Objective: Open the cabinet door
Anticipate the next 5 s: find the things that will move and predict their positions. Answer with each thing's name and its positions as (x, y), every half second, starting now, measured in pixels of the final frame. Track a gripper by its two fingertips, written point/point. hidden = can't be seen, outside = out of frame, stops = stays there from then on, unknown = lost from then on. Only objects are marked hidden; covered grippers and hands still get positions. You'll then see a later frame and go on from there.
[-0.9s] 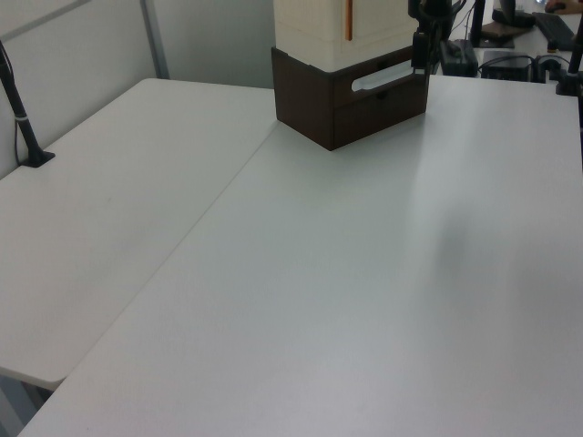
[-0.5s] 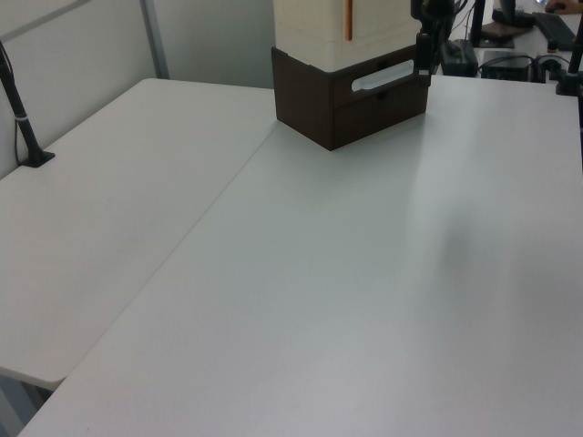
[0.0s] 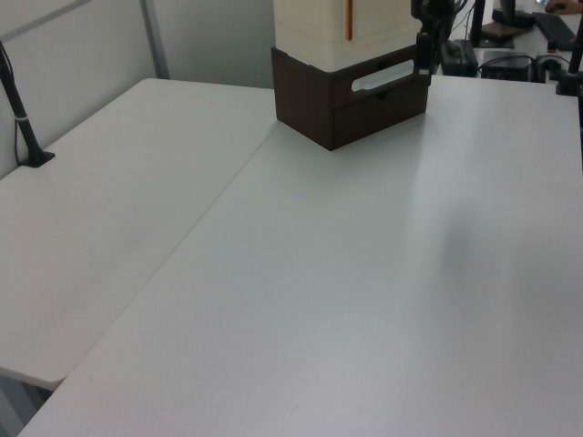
cream cabinet door with orange handle: (383, 13) (383, 13) (383, 13) (383, 13) (383, 13) (383, 13) (383, 13) (384, 13) (396, 16) (411, 18) (419, 18)
gripper: (435, 63)/(426, 83) (417, 47)/(395, 63) (393, 22)/(364, 29) (377, 1)/(347, 7) outside/(339, 4) (361, 2)/(343, 8) (353, 8)/(345, 10) (351, 10)/(347, 11) (383, 20)/(376, 23) (423, 9)/(401, 20) outside

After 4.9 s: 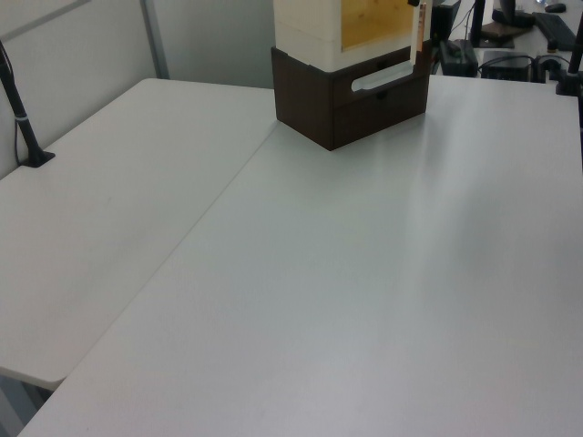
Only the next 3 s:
cream cabinet door with orange handle: (419, 18) (422, 18) (430, 18) (452, 14) (471, 10) stops
gripper: outside/(415, 1) outside outside outside/(426, 7) (431, 15)/(418, 29) (423, 46)/(414, 63) (430, 57)/(419, 76)

